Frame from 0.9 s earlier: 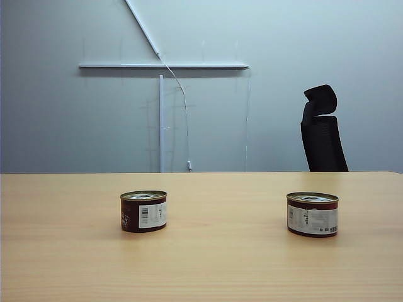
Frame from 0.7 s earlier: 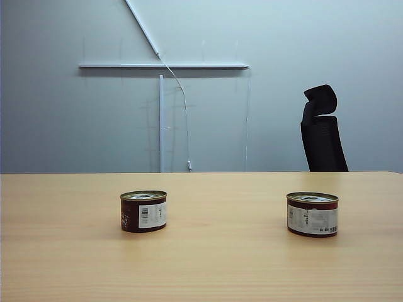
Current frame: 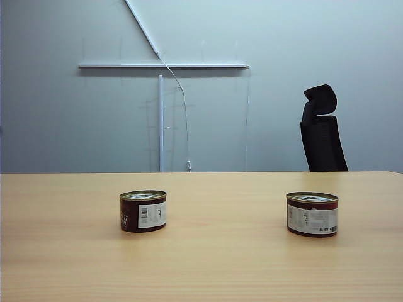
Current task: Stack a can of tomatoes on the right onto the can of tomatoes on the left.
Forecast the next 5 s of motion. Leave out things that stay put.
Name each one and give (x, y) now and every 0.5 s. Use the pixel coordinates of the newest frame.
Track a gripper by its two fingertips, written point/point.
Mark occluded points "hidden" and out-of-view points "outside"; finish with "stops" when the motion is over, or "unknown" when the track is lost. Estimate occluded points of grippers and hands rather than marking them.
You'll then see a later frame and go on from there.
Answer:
dark red tomato can with wide white label: (312, 215) (312, 215) (312, 215) (312, 215) (313, 214) (261, 168) (186, 153) (143, 163) (143, 178) (143, 181) (144, 181)
robot's left gripper: outside (55, 165)/(55, 165) (54, 169)/(54, 169) (51, 169)/(51, 169) (51, 169)/(51, 169) (46, 168)/(46, 168) (30, 163)/(30, 163) (25, 162)/(25, 162) (24, 162)/(24, 162) (24, 162)/(24, 162) (20, 154)/(20, 154)
robot's right gripper: outside outside (341, 106)/(392, 120) (302, 197)/(351, 186) (282, 220)/(331, 208) (267, 197)/(297, 196) (163, 140)/(190, 144) (118, 164)/(149, 164) (118, 181)/(149, 179) (108, 179)/(154, 176) (96, 83)/(147, 98)

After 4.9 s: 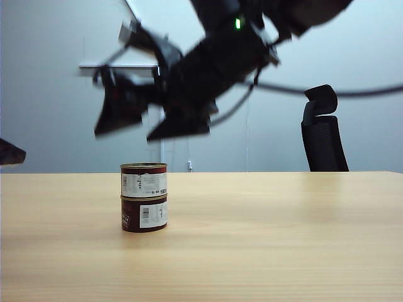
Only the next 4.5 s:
robot's left gripper: (24, 158)/(24, 158) outside outside stops
robot's right gripper: (97, 133)/(149, 139) outside outside outside outside outside outside outside outside outside

